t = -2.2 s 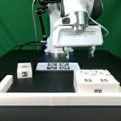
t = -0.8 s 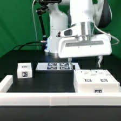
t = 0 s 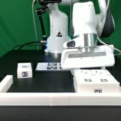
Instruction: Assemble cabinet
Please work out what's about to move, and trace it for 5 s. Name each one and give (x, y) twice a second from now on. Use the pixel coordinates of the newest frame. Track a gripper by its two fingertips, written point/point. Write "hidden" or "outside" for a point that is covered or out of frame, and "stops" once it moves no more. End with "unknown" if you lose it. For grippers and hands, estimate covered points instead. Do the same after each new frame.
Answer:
white cabinet body with doors: (96, 82) (96, 82) (94, 82) (92, 80) (90, 76) (90, 74) (90, 74) (91, 73) (91, 74) (92, 74) (93, 75)
gripper: (78, 80)/(99, 79) (83, 82)/(94, 81) (88, 81)/(88, 81) (86, 77)/(86, 77) (84, 67)/(84, 67) (86, 60)/(86, 60) (87, 56)/(87, 56) (89, 54)/(89, 54) (90, 51)/(90, 51) (91, 50)/(91, 50) (95, 46)/(95, 46)

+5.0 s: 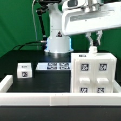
white rectangular cabinet top: (25, 70) (25, 70) (25, 70) (25, 70) (25, 70) (25, 70) (25, 70) (25, 70) (25, 70) (25, 70) (29, 69)
gripper: (95, 46)/(95, 46) (93, 46)/(99, 45) (71, 52)/(91, 50) (41, 54)/(64, 52) (39, 56)/(62, 53) (23, 58)/(44, 57) (24, 59)/(45, 57) (13, 62)/(32, 61) (15, 66)/(33, 65) (15, 70)/(34, 69) (18, 70)/(31, 69)

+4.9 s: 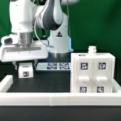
white rectangular cabinet top: (26, 70) (40, 63) (54, 56) (68, 48) (72, 47) (77, 42) (83, 36) (88, 37) (93, 40) (93, 43) (96, 46)
gripper: (17, 70)/(32, 69) (18, 70)/(31, 69) (33, 59)/(46, 58) (61, 48)/(76, 47) (67, 48)/(82, 47) (70, 41)/(86, 40) (74, 36)/(91, 35) (74, 37)/(92, 36) (81, 40)/(100, 38) (81, 43)/(100, 41) (84, 46)/(103, 45)

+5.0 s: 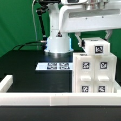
white cabinet body with doors: (94, 74) (94, 74) (95, 74) (94, 74) (94, 74) (94, 74) (95, 73) (96, 73) (97, 72) (95, 73) (95, 73)
white rectangular cabinet top: (96, 46) (96, 47) (96, 48) (94, 48) (93, 48) (94, 48) (95, 48) (97, 47) (97, 47) (96, 47) (95, 48)
gripper: (84, 46)/(103, 45) (84, 48)/(103, 47) (84, 48)/(103, 47) (84, 48)/(103, 47) (87, 47)/(105, 48) (90, 47)/(106, 48) (94, 46)/(106, 48) (99, 47)/(104, 49) (103, 46)/(101, 49) (106, 43)/(103, 48) (106, 36)/(104, 39)

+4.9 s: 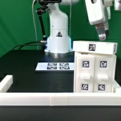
gripper: (106, 36)/(104, 39) (102, 37)/(111, 40) (99, 36)/outside (94, 37)/outside (93, 38)/(118, 35) (95, 39)/(113, 35) (93, 43)/(103, 39) (89, 47)/(101, 42) (91, 46)/(99, 43) (87, 46)/(101, 43) (86, 46)/(103, 43)

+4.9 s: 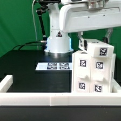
white cabinet body with doors: (93, 73) (93, 73) (93, 73) (93, 73) (94, 72) (94, 73) (94, 73) (90, 73) stops
white rectangular cabinet top: (96, 48) (96, 48) (93, 48) (94, 48) (95, 48) (96, 48) (96, 48) (92, 49) stops
gripper: (86, 46)/(103, 43) (86, 45)/(105, 43) (86, 45)/(105, 44) (87, 45)/(103, 45) (91, 44)/(103, 45) (93, 44)/(99, 45) (96, 44)/(97, 46) (98, 44)/(96, 46) (100, 36)/(99, 36) (96, 36)/(105, 37) (93, 37)/(115, 37)

